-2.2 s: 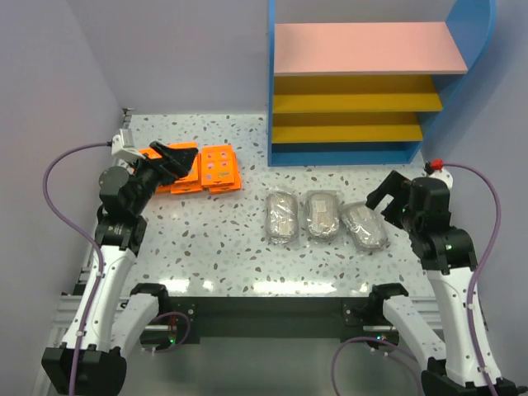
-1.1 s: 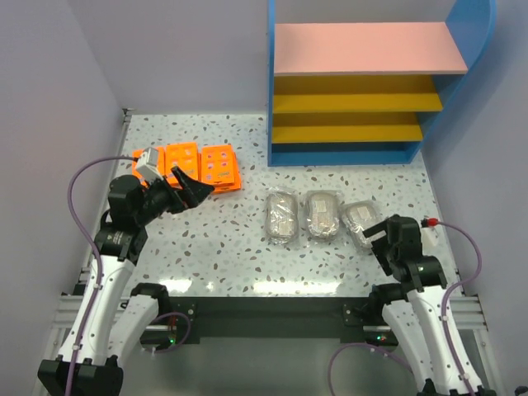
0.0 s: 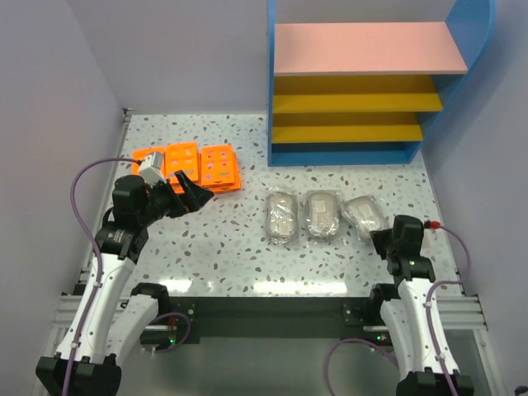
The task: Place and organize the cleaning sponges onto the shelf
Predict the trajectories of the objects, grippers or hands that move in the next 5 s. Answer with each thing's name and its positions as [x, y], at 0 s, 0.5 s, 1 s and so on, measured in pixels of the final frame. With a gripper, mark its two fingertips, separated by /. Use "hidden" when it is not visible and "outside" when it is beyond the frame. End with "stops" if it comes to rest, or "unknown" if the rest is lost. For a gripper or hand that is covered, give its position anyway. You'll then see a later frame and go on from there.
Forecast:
silver sponge pack: [366, 219] [373, 181] [381, 152] [391, 135] [397, 125] stops
silver sponge pack: [322, 215] [320, 215] [321, 215] [321, 215] [321, 215] [321, 215] [321, 215] [321, 215] [321, 215] [321, 214] [330, 187]
robot's left gripper: [190, 198]/[212, 192] [191, 197]/[212, 192] [190, 194]/[211, 189] [191, 192]/[213, 187] [194, 188]/[215, 181] [196, 185]/[217, 177] [196, 183]/[217, 176] [197, 191]/[218, 184] [197, 198]/[217, 192] stops
robot's right gripper: [373, 233]/[373, 234] [381, 185]/[381, 186] [386, 169]/[386, 170] [394, 152]/[394, 152] [399, 126]/[399, 127] [402, 125]/[401, 131] [409, 115]/[405, 134] [340, 207]/[347, 225] [326, 236]/[333, 255] [322, 228]/[326, 242] [334, 226]/[335, 226]

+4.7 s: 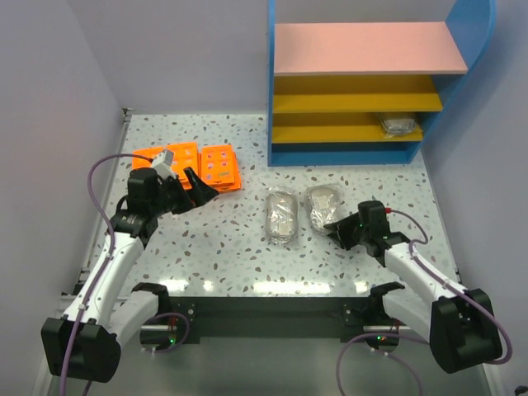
silver sponge pack: [324, 209] [333, 176] [340, 151] [344, 133] [349, 124] [357, 121] [357, 120] [351, 122] stops
robot's left gripper: [196, 199]/[217, 192] [197, 200]/[217, 192] [197, 200]/[218, 193] [197, 196]/[218, 189] [199, 196]/[220, 188] [198, 194]/[219, 186] [198, 193]/[219, 185] [198, 193]/[219, 185] [197, 192]/[217, 185] [215, 204]/[215, 204] [222, 211]/[222, 211]
robot's right gripper: [326, 227]/[329, 234] [337, 216]/[337, 216] [342, 164]/[342, 164] [345, 134]/[345, 134] [343, 139]/[343, 139] [359, 126]/[359, 126] [357, 126]/[357, 126] [350, 122]/[352, 134] [350, 140]/[355, 159] [277, 235]/[290, 248] [273, 230]/[284, 247]

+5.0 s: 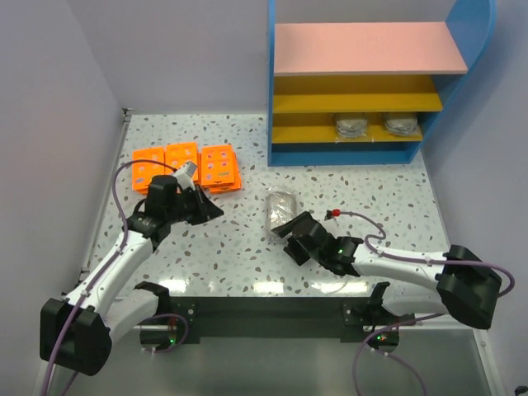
silver sponge pack: [281, 215] [283, 209] [280, 207] [283, 205] [296, 184] [305, 154] [300, 135] [295, 125] stops
robot's left gripper: [222, 211]/[222, 211] [220, 215]/[220, 215] [218, 215]/[218, 215] [217, 216]/[217, 216] [218, 216]/[218, 216] [218, 208]/[218, 208] [217, 204]/[217, 204] [218, 199]/[218, 199] [218, 198]/[218, 198] [216, 196]/[216, 196] [197, 189]/[197, 189]
robot's right gripper: [273, 230]/[284, 247] [292, 219]/[297, 231] [291, 218]/[293, 224] [297, 221]/[297, 221] [315, 206]/[315, 206] [321, 163]/[321, 163] [308, 144]/[308, 144] [302, 121]/[302, 122] [297, 122]/[298, 132] [308, 127]/[312, 148] [246, 205]/[260, 217]

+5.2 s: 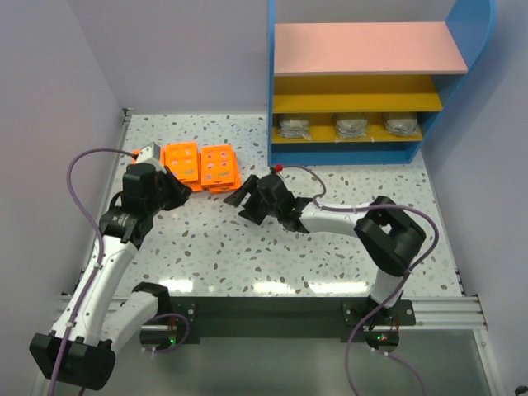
orange sponge box: [218, 166] [218, 166] [218, 166] [223, 163] [242, 160] [303, 114] [368, 61] [384, 56] [372, 79] [382, 84] [393, 87]
robot's left gripper: [190, 189]/[190, 189] [184, 194]/[184, 194] [183, 197]/[183, 197] [181, 198]/[181, 198] [182, 196]/[182, 196] [191, 187]/[191, 187] [194, 184]/[194, 184] [196, 189]/[196, 189] [201, 191]/[201, 191] stops
robot's right gripper: [225, 200]/[239, 212] [211, 171]/[221, 185] [214, 175]/[224, 190] [222, 173]/[222, 173] [249, 180]/[249, 180] [314, 132]/[314, 132] [372, 76]/[372, 76] [394, 74]/[394, 74] [333, 134]/[333, 134] [369, 114]/[369, 114] [401, 99]/[401, 99]

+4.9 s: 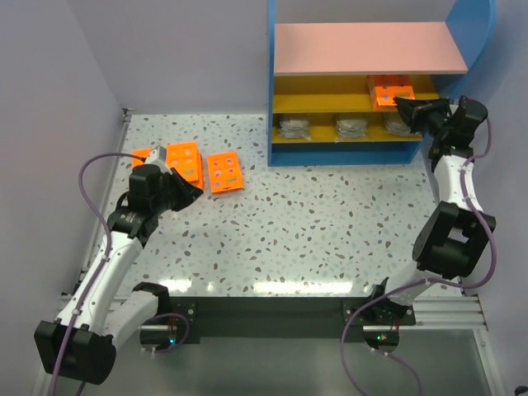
orange sponge box: [391, 87] [408, 84] stops
orange sponge box: [224, 172] [224, 172] [224, 172] [224, 172] [224, 172] [224, 172] [224, 172] [224, 172] [225, 172] [252, 187] [297, 221]
robot's left gripper: [201, 190]/[201, 190] [205, 188]/[205, 188] [206, 187]/[206, 187] [206, 187]/[206, 187] [201, 188]/[209, 184] [180, 182]/[203, 170] [184, 188]/[204, 176] [224, 171]/[238, 165] [219, 166]/[221, 166] [237, 180]/[237, 180] [290, 219]/[290, 219]
robot's right gripper: [395, 100]/[395, 100] [411, 95]/[411, 95] [412, 89]/[412, 89] [414, 92]/[413, 95] [420, 83]/[415, 103] [317, 176]/[326, 192] [269, 212]/[286, 225] [273, 207]/[290, 219] [285, 217]/[302, 229] [283, 220]/[301, 232] [294, 222]/[312, 236]

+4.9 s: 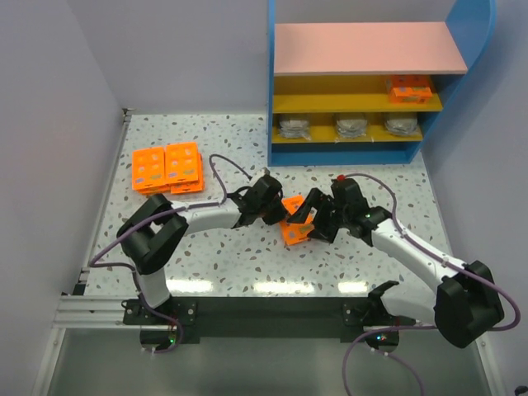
orange sponge box: [296, 220] [300, 226] [301, 228] [303, 222] [314, 186] [342, 122] [347, 92] [353, 83] stops
robot's left gripper: [289, 217]/[289, 217] [293, 223]/[293, 223] [294, 226]/[294, 226] [288, 226]/[289, 226] [227, 146]/[241, 139] [214, 167]/[231, 160] [209, 173]/[228, 165] [196, 177]/[217, 169] [163, 177]/[188, 166] [152, 180]/[168, 167] [177, 201]/[187, 184]
robot's right gripper: [289, 220]/[307, 234] [306, 242]/[320, 257] [303, 238]/[309, 249] [302, 239]/[302, 239] [316, 200]/[316, 200] [346, 130]/[346, 131] [346, 105]/[346, 105] [355, 90]/[354, 91] [359, 81]/[356, 103] [336, 149]/[340, 167] [327, 182]/[333, 199]

